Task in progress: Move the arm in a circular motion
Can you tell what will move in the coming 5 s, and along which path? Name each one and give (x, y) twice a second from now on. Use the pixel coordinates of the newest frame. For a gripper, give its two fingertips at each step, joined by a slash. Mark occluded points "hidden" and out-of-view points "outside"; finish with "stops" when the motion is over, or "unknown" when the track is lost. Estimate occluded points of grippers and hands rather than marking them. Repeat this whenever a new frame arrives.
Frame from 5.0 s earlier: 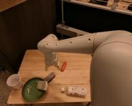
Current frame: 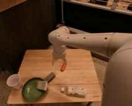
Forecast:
robot's right gripper: (53, 63)/(66, 62) (47, 60)/(60, 58) (54, 52)/(65, 51) (61, 51)/(73, 51) (70, 55)/(82, 56) (68, 61)/(80, 61) (58, 64)/(71, 62) (48, 63)/(61, 61) (48, 58)/(60, 56) (53, 51)/(65, 50) (61, 52)/(73, 51)

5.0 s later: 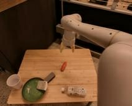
robot's right gripper: (61, 52)/(73, 51) (69, 56)/(82, 56) (65, 61)/(78, 61) (56, 64)/(69, 62) (50, 63)/(64, 61) (46, 60)/(59, 58) (52, 53)/(64, 51) (60, 50)/(72, 50) (68, 55)/(80, 55) (67, 60)/(80, 60) (59, 63)/(72, 62)

